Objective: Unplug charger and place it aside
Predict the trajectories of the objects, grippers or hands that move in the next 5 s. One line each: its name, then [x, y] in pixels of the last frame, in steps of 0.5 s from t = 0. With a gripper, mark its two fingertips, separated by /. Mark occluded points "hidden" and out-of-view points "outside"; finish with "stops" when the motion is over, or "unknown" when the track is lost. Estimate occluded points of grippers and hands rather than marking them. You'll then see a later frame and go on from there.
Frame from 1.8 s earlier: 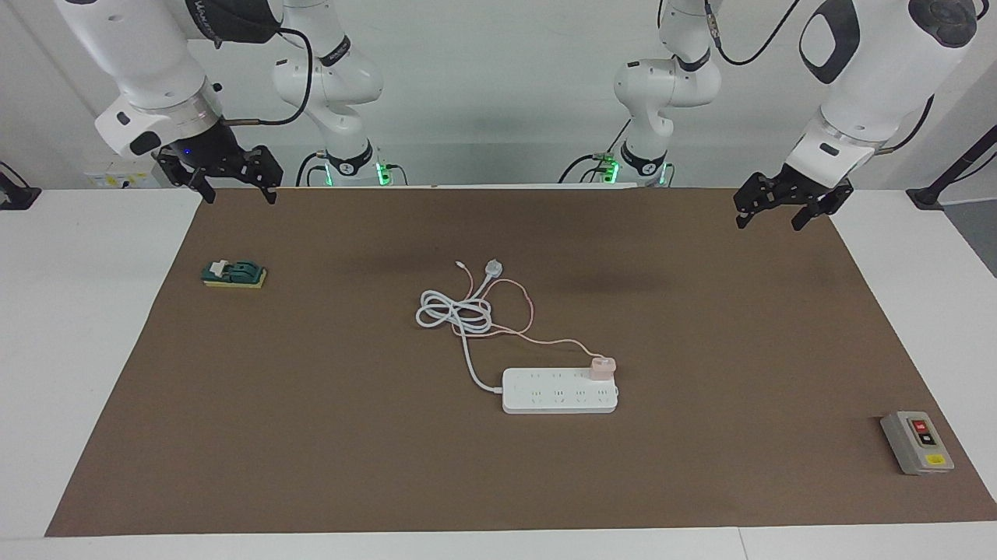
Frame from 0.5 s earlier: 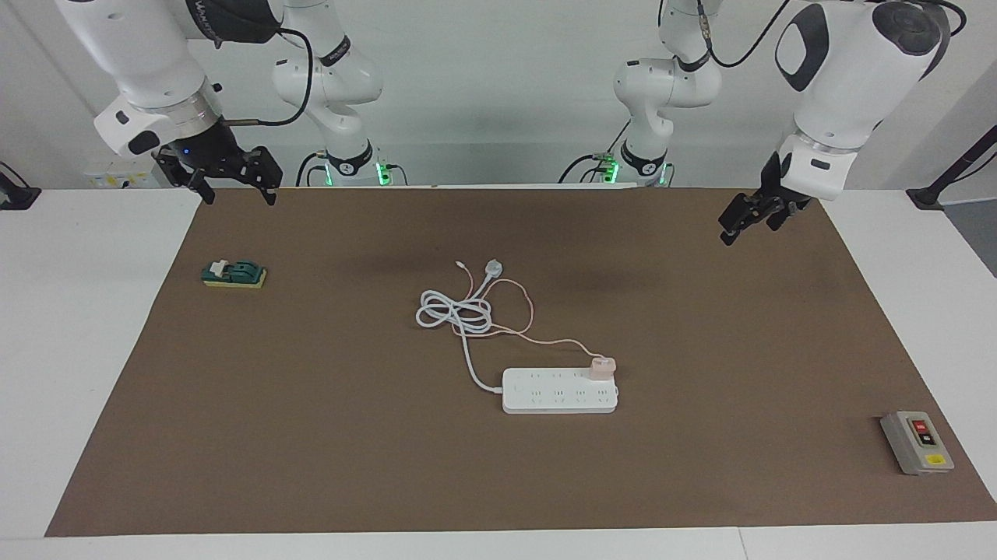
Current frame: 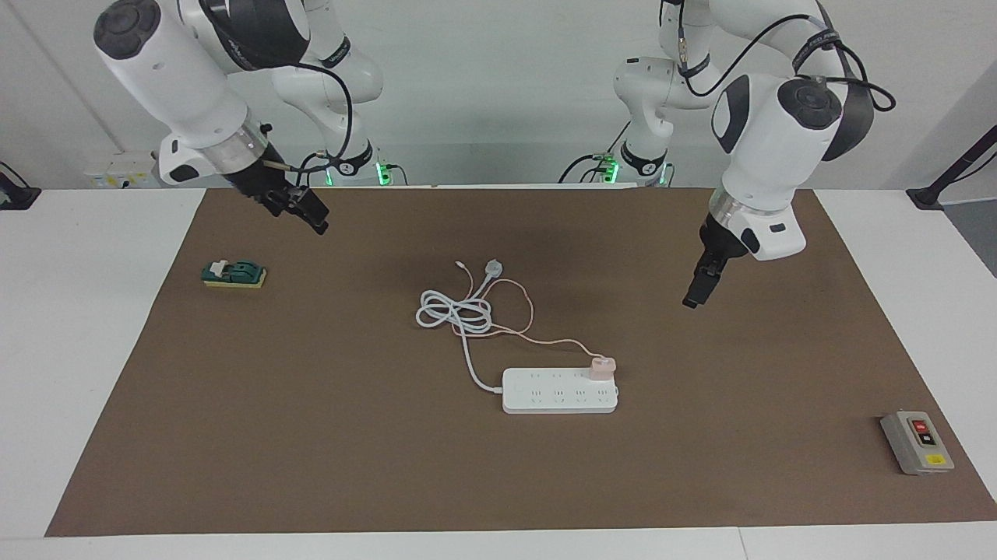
robot's left gripper: [688, 323]/[691, 285] [650, 352]/[647, 309] [636, 368]/[629, 323] [627, 374]/[618, 331] [624, 384]/[614, 342] [609, 384]/[601, 343] [609, 384]/[600, 342] [607, 383]/[600, 341] [608, 387]/[600, 345] [609, 393]/[601, 351] [605, 387]/[601, 366]
robot's right gripper: [321, 231]/[354, 255] [436, 272]/[446, 312] [507, 318]/[510, 361] [529, 349]/[532, 393] [522, 355]/[530, 397] [521, 359]/[529, 400] [523, 364]/[532, 405] stops

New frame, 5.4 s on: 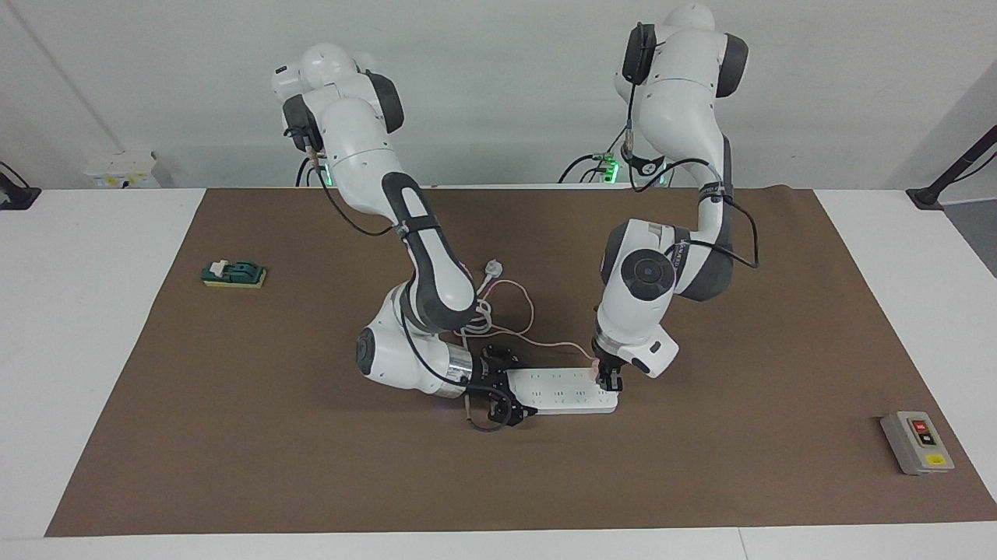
pink charger: [603, 369] [605, 366] [607, 363] [639, 340] [667, 334] [727, 329] [763, 317] [755, 291] [739, 279] stops
robot's left gripper: [602, 382]/[600, 368] [602, 382]/[600, 368] [612, 372]/[609, 357] [630, 348]/[629, 333] [661, 343]/[669, 331] [712, 332]/[725, 327] [755, 318]/[767, 319] [740, 287]/[750, 290] [733, 285]/[743, 288] [736, 282]/[765, 291] [759, 286]/[791, 296]
robot's right gripper: [526, 371]/[533, 410] [526, 371]/[533, 410] [526, 371]/[533, 410] [526, 371]/[533, 410] [531, 369]/[540, 408] [521, 352]/[533, 393] [492, 324]/[505, 366] [439, 298]/[453, 340] [372, 265]/[396, 297] [267, 262]/[312, 272] [187, 239]/[249, 234]

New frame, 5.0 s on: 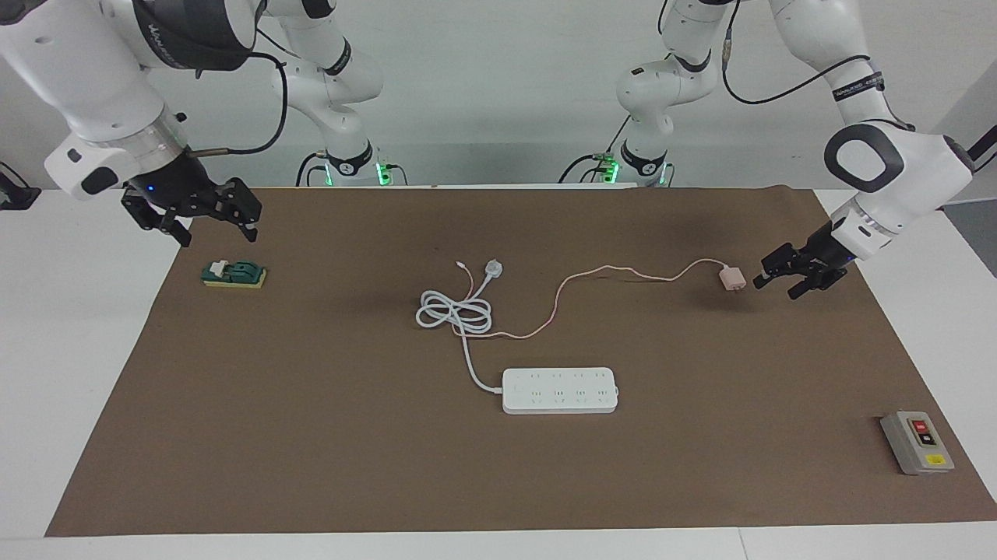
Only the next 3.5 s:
robot's left gripper: [759, 285]/[791, 295] [759, 297]/[798, 301] [763, 285]/[807, 274] [770, 223]/[815, 210] [772, 209]/[816, 197] [764, 203]/[810, 195] [760, 200]/[809, 197] [754, 199]/[805, 199]
robot's right gripper: [190, 241]/[251, 237] [161, 200]/[222, 195] [169, 195]/[230, 191] [174, 196]/[235, 194] [178, 190]/[238, 188] stops

